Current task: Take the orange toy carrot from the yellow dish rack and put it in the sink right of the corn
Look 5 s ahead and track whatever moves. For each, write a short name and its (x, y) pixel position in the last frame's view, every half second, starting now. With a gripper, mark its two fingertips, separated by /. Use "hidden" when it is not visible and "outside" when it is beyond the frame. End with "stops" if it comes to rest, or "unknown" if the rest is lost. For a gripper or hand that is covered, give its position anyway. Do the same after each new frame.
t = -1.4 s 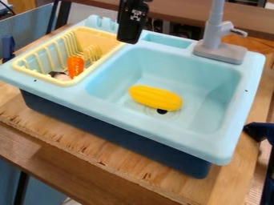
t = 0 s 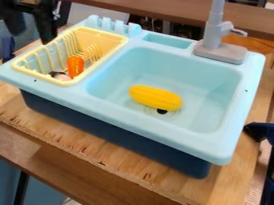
orange toy carrot: (76, 68) (76, 68) (76, 68) (76, 68) (77, 61) (78, 44) (80, 27) (89, 16) (125, 31) (164, 72) (191, 101)
black robot gripper: (17, 33)/(48, 42) (30, 42)/(60, 46) (48, 52)/(78, 53) (62, 62)/(92, 62) (64, 63)/(93, 63) (65, 48)/(92, 50) (66, 34)/(90, 36) (74, 25)/(95, 28) (107, 39)/(127, 43) (148, 78)/(168, 85) (174, 106)/(193, 115)

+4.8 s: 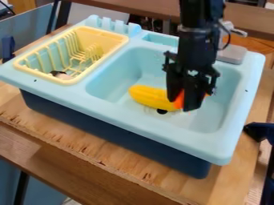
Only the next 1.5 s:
orange toy carrot: (188, 96) (196, 106) (198, 110) (196, 112)
black robot gripper: (173, 101)/(192, 110) (180, 111)/(198, 120) (183, 115)/(201, 124) (179, 114)/(204, 128)

